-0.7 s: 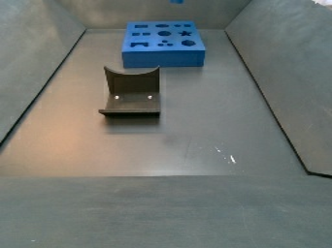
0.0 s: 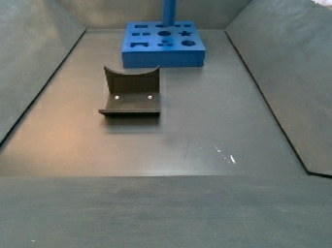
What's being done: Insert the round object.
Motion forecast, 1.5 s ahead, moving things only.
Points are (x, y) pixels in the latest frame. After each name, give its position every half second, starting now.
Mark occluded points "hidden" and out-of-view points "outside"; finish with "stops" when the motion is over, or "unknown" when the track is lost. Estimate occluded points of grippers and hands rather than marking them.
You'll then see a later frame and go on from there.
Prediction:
blue cylindrical peg: (169, 12) (167, 15) (162, 18) (165, 18)

